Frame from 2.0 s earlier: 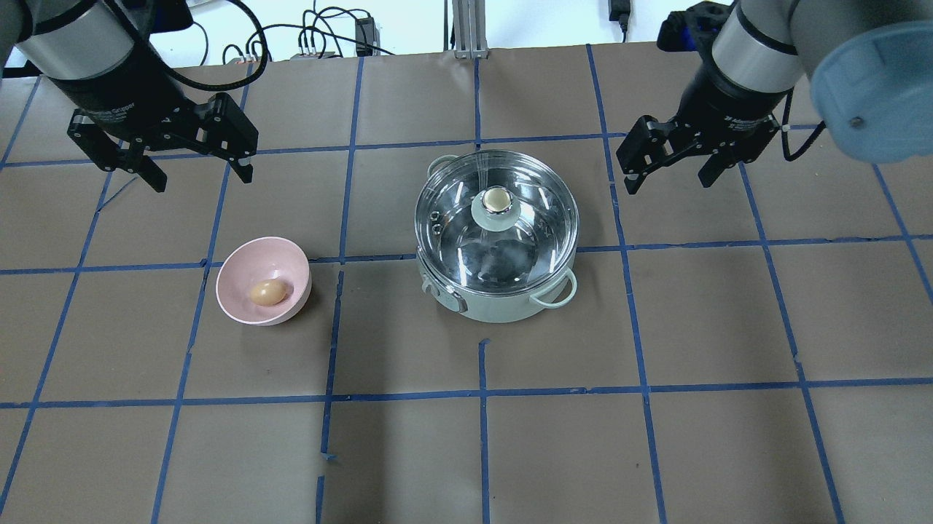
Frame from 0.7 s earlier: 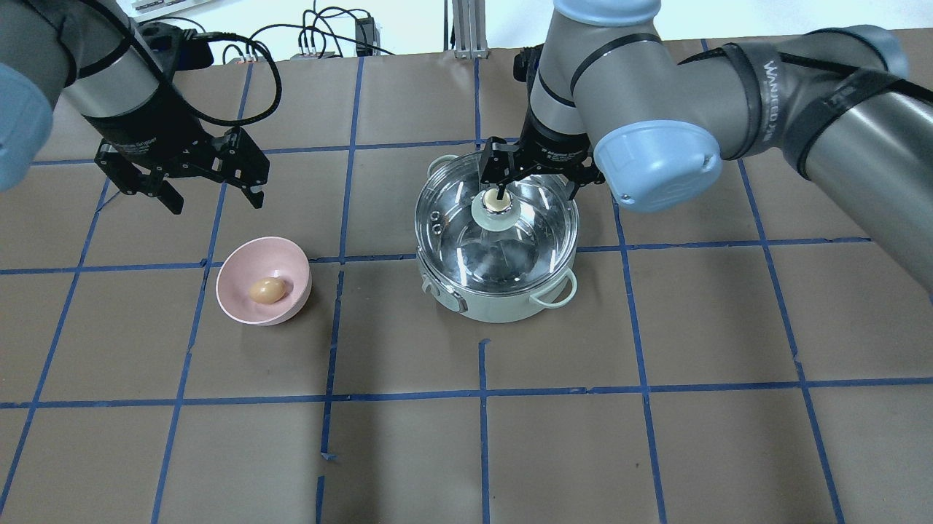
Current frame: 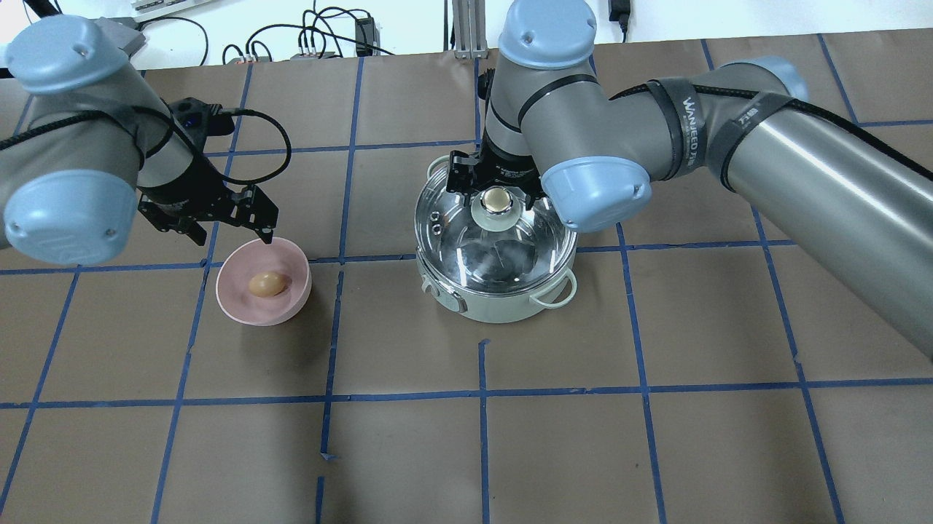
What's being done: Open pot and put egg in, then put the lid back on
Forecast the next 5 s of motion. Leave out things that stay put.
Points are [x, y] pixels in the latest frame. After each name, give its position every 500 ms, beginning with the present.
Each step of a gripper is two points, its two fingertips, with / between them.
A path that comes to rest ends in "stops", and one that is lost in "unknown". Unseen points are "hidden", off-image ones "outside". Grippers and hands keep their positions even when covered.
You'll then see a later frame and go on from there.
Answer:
glass pot lid: [496, 220] [496, 220] [501, 215] [562, 174] [637, 172] [661, 183] [680, 191] [691, 194] [694, 198] stops
robot's left gripper: [205, 238]/[266, 236] [221, 264]/[277, 262] [224, 275]/[277, 279] [232, 275]/[280, 288] [242, 263]/[283, 286] [245, 264]/[283, 289] [247, 262]/[283, 290] [249, 268]/[283, 297] [253, 280]/[287, 308] [256, 284]/[289, 311] [261, 287]/[289, 310]
robot's right gripper: [464, 204]/[522, 209] [474, 207]/[511, 210] [483, 192]/[516, 194] [534, 151]/[570, 152] [613, 149]/[652, 149] [638, 163]/[676, 161] [660, 172]/[697, 169] [670, 176]/[707, 173] [671, 179]/[708, 175] [673, 185]/[708, 181] [678, 186]/[714, 182]

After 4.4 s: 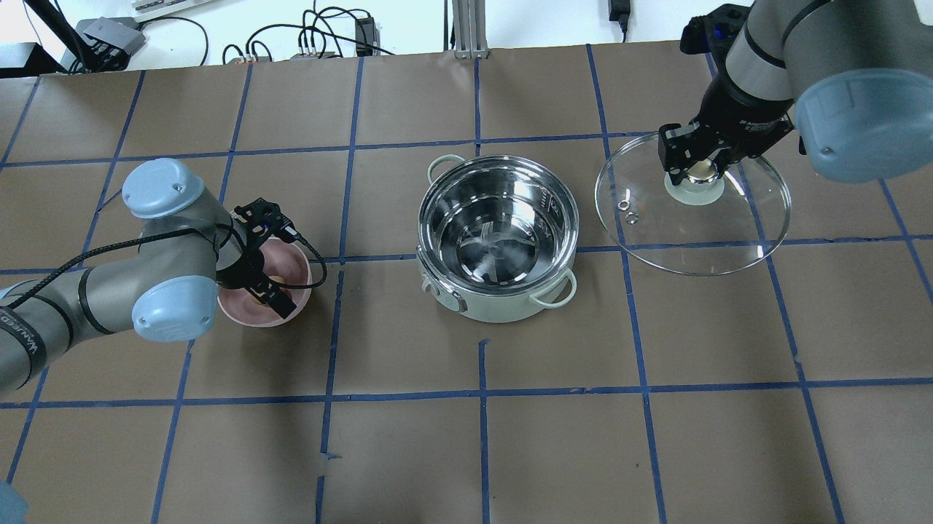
glass pot lid: [694, 202] [697, 203] [699, 203] [701, 204] [689, 202] [676, 201] [648, 196] [680, 187] [706, 188] [717, 189] [716, 189]
brown egg: hidden hidden hidden [271, 301] [270, 276] [268, 249] [318, 206] [386, 192] [434, 209] [459, 221] [460, 224]
robot's left gripper: [255, 283]/[288, 311] [260, 287]/[289, 311] [268, 292]/[286, 307] [269, 294]/[286, 307] [266, 285]/[284, 297] [263, 245]/[284, 256] [310, 199]/[336, 205] [376, 193]/[405, 194] [437, 212]/[466, 210] [446, 222]/[474, 221] [447, 216]/[476, 216]
robot's right gripper: [671, 184]/[706, 180] [678, 186]/[714, 182] [679, 186]/[714, 183] [679, 186]/[714, 182] [672, 185]/[708, 181] [656, 182]/[692, 180] [620, 177]/[657, 175] [657, 171]/[693, 167] [695, 173]/[730, 170] stops

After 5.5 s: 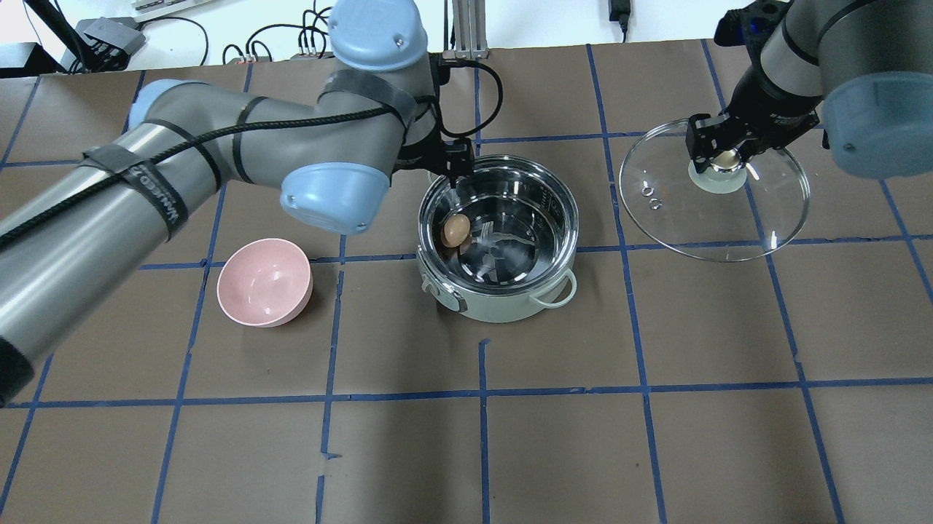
glass pot lid: [714, 189] [626, 195] [541, 205] [503, 214] [493, 217] stops
robot's left gripper: [390, 180]/[448, 180] [285, 174]/[353, 172] [211, 183]/[287, 181] stops
robot's right gripper: [693, 173]/[729, 170] [619, 172]/[656, 170] [514, 183]/[549, 183] [487, 198]/[520, 197] [471, 203]/[504, 203] [472, 202]/[505, 202] [469, 195]/[506, 195] [468, 190]/[515, 190] [477, 186]/[528, 185] [473, 173]/[523, 176] [476, 186]/[525, 189]

